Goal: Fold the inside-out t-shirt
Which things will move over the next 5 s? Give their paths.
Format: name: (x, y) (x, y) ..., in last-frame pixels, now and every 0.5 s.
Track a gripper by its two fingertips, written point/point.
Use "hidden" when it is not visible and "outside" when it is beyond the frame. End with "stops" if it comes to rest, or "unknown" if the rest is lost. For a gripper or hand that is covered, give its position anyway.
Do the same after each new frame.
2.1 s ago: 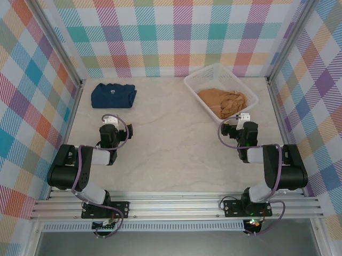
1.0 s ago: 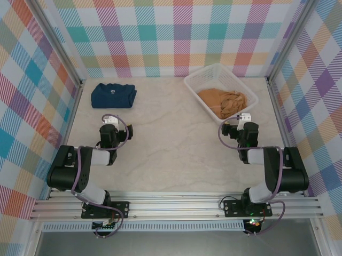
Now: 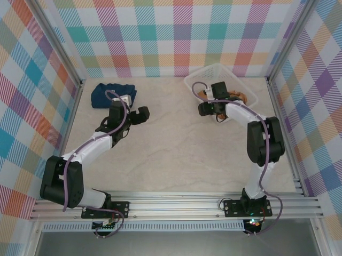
orange t-shirt: (223, 102) (233, 105) (243, 107) (248, 108) (247, 103) (240, 90) (215, 84) (182, 104) (168, 134) (168, 134) (165, 117)
white plastic basket: (221, 93) (233, 96) (245, 98) (252, 99) stops
folded navy t-shirt: (113, 96) (113, 96) (113, 96) (113, 96) (113, 96) (111, 96) (102, 95) (95, 95) (96, 95) (96, 95) hidden
robot's left gripper: (129, 113)/(145, 110) (128, 117)/(145, 113) (128, 118)/(145, 115) (129, 110)/(147, 107) (125, 100)/(142, 100) (120, 96)/(132, 99) (102, 94)/(113, 98) (113, 92)/(129, 92) (141, 132)/(155, 130) (150, 136)/(154, 136) (138, 94)/(138, 94)
robot's right gripper: (202, 110)/(212, 107) (222, 113)/(226, 113) (230, 97)/(248, 100) (244, 107)/(259, 113) (248, 103)/(248, 103) (247, 83)/(247, 83) (222, 78)/(223, 78) (181, 95)/(182, 95) (187, 136)/(198, 135) (183, 136)/(185, 136) (203, 90)/(203, 90)

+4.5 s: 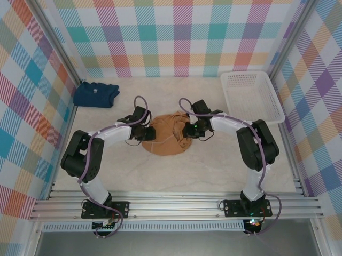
orange t-shirt: (168, 134) (165, 117) (165, 107) (178, 124) (175, 132) (169, 129) (168, 125) (172, 118) (177, 129) (178, 133) (179, 133)
robot's left gripper: (150, 136)/(154, 136) (137, 93)/(138, 93) (103, 79)/(103, 79) (133, 87)/(133, 87) (133, 112)/(133, 111) (130, 110)/(130, 110) (124, 111)/(124, 111) (120, 114)/(120, 114) (129, 137)/(139, 134) (139, 149)/(148, 148) (145, 153)/(150, 152)
robot's right gripper: (184, 136)/(185, 136) (204, 89)/(204, 89) (225, 71)/(225, 71) (191, 54)/(198, 53) (179, 145)/(186, 139) (182, 162)/(187, 157) (187, 148)/(187, 148) (216, 104)/(216, 104) (218, 114)/(218, 114) stops

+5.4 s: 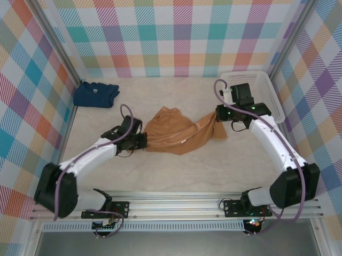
orange t-shirt: (181, 132) (173, 105) (172, 119) (167, 107) (165, 108) (163, 108) (166, 113) (169, 116) stops
robot's left gripper: (144, 142)/(144, 142) (93, 86)/(93, 86) (86, 79)/(86, 79) (126, 88)/(136, 87) (118, 96)/(133, 92) (112, 136)/(124, 130) (124, 144)/(128, 141) (138, 149)/(150, 148) (169, 151)/(178, 159) (172, 153)/(176, 157) (168, 153)/(174, 158)
robot's right gripper: (218, 112)/(218, 112) (257, 78)/(257, 78) (258, 73)/(258, 73) (203, 75)/(211, 73) (200, 88)/(213, 85) (190, 139)/(198, 139) (205, 147)/(205, 147) (211, 142)/(214, 143) (210, 138)/(216, 138) stops

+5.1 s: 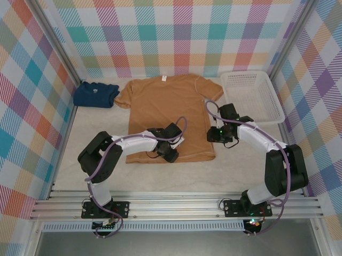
robot's right gripper: (209, 139)/(214, 139) (209, 139)/(214, 139) (196, 148)/(201, 147) (195, 148)/(200, 148) (196, 148)/(200, 148) (192, 153)/(196, 152) (179, 162)/(184, 159) (177, 162)/(182, 157) (179, 156)/(179, 156) (181, 153)/(181, 153) (182, 148)/(182, 148)

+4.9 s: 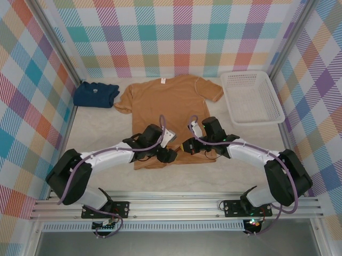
orange t-shirt: (170, 119) (170, 118) (171, 117) (172, 115) (172, 115) (172, 115) (172, 116) (172, 117) (171, 118) (163, 116) (162, 122)
robot's left gripper: (167, 149)/(175, 155) (176, 143)/(177, 143) (173, 136)/(173, 136) (174, 128)/(174, 128) (172, 122)/(173, 123) (173, 110)/(174, 110) (174, 99)/(174, 99) (162, 99)/(162, 99) (164, 100)/(164, 100) (166, 91)/(166, 91) (136, 84)/(136, 84)
robot's right gripper: (181, 147)/(181, 147) (185, 147)/(189, 146) (173, 156)/(175, 154) (171, 143)/(172, 143) (174, 132)/(175, 131) (168, 127)/(173, 124) (165, 121)/(172, 118) (170, 127)/(177, 125) (168, 121)/(176, 118) (163, 118)/(173, 114) (171, 125)/(171, 125)

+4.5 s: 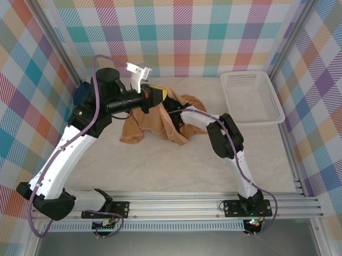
orange t-shirt: (163, 116) (162, 122) (161, 129) (166, 125) (172, 129) (172, 135) (176, 121) (178, 130) (179, 141) stops
robot's left gripper: (166, 91)/(166, 91) (135, 84)/(135, 84) (119, 96)/(120, 96) (134, 122)/(134, 122) (131, 133)/(141, 129) (164, 124)/(172, 124) (151, 108)/(151, 108) (140, 140)/(140, 140) (144, 138)/(144, 138) (145, 136)/(145, 136) (146, 135)/(147, 135)
robot's right gripper: (163, 118)/(173, 114) (171, 125)/(171, 125) (166, 120)/(166, 120) (174, 99)/(174, 99) (181, 98)/(181, 98) (181, 108)/(182, 108) (204, 94)/(204, 94) (212, 128)/(212, 128) (195, 144)/(203, 140) (174, 136)/(179, 132) (174, 120)/(174, 120)

